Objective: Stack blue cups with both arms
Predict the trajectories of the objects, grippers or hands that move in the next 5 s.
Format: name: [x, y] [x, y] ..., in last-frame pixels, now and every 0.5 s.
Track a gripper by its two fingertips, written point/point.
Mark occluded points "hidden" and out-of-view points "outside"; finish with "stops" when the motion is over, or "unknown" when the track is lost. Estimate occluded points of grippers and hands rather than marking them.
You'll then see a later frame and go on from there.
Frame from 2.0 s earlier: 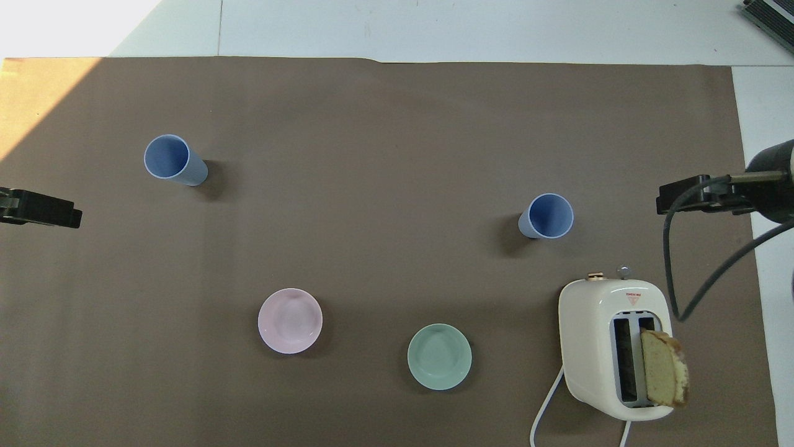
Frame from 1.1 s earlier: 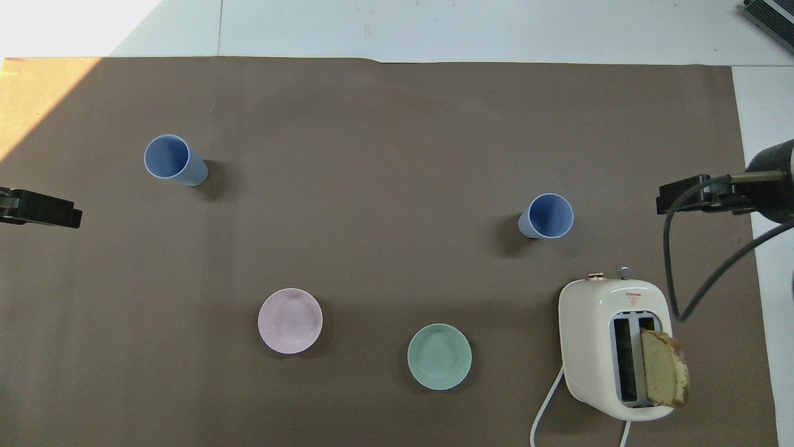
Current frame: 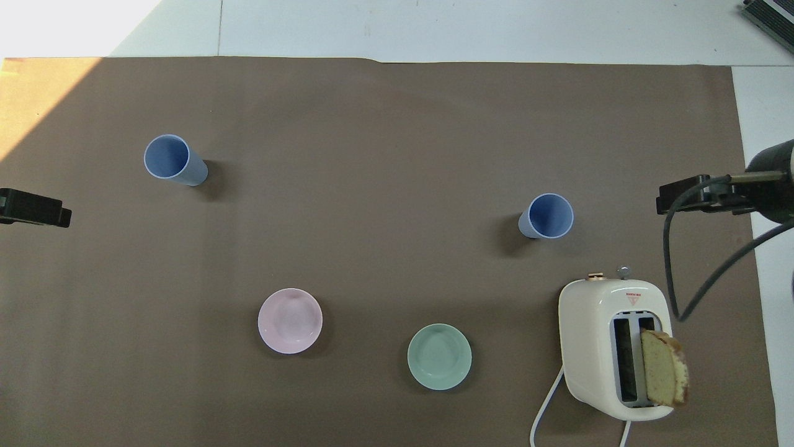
blue cup: [175, 160] [175, 160] [175, 160] [175, 160] [175, 160] [175, 160] [175, 160] [175, 160] [178, 161] [187, 166] [285, 186]
robot's left gripper: [61, 217]/outside [61, 217]/outside [61, 217]/outside [61, 217]/outside [64, 206]/outside [103, 162]/[37, 156] [122, 149]/[67, 142] [152, 163]/[113, 157] [164, 168]/[134, 164] [164, 165]/[162, 165] [273, 188]/[272, 187]

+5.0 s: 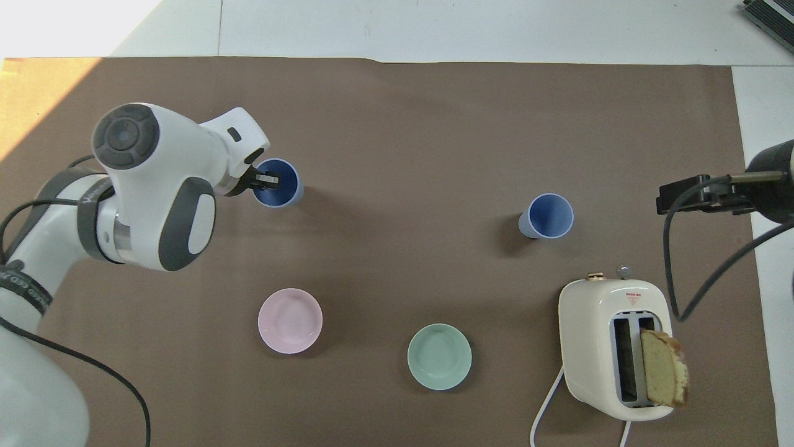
blue cup: [278, 183] [356, 227] [374, 235] stops
blue cup: [546, 216] [546, 216] [546, 216] [546, 216] [546, 216] [546, 216] [545, 216] [534, 195] [503, 185] [418, 200] [363, 219]
robot's left gripper: [263, 183]/[261, 183] [346, 230]/[344, 230] [369, 235]/[340, 235] [330, 224]/[280, 225] [193, 212]/[134, 205] [72, 204]/[2, 197] [74, 196]/[5, 188] [94, 219]/[29, 209] [93, 220]/[27, 210] [85, 216]/[18, 206] [85, 216]/[17, 206]
robot's right gripper: [732, 204]/[661, 204] [745, 204]/[674, 202] [730, 203]/[661, 203] [643, 200]/[591, 200] [610, 212]/[564, 212] [599, 218]/[556, 218] [566, 220]/[557, 220] [551, 199]/[549, 199] [502, 194]/[499, 193] [412, 211]/[409, 210] [390, 226]/[388, 226]

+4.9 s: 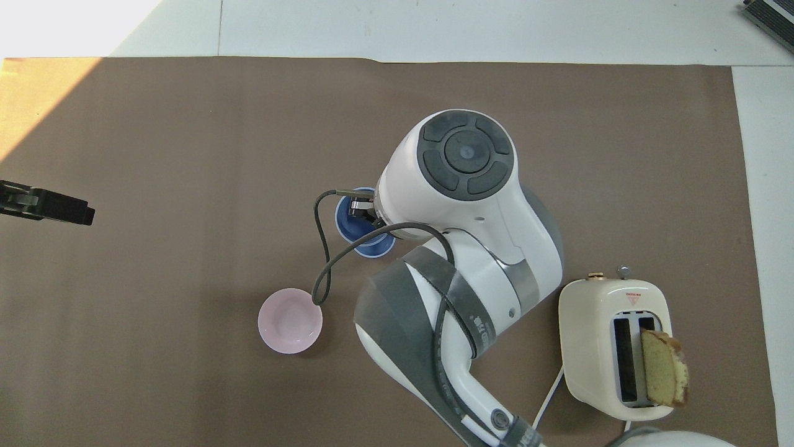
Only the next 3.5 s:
blue cup: [362, 216] [367, 228] [368, 232] stops
robot's right gripper: [389, 224]/[387, 224] [393, 233]/[391, 233] [394, 238]/[392, 237] [407, 241]/[376, 235] [447, 219]/[393, 205] [542, 209]/[477, 196] [665, 209]/[593, 209] [706, 200]/[638, 204]

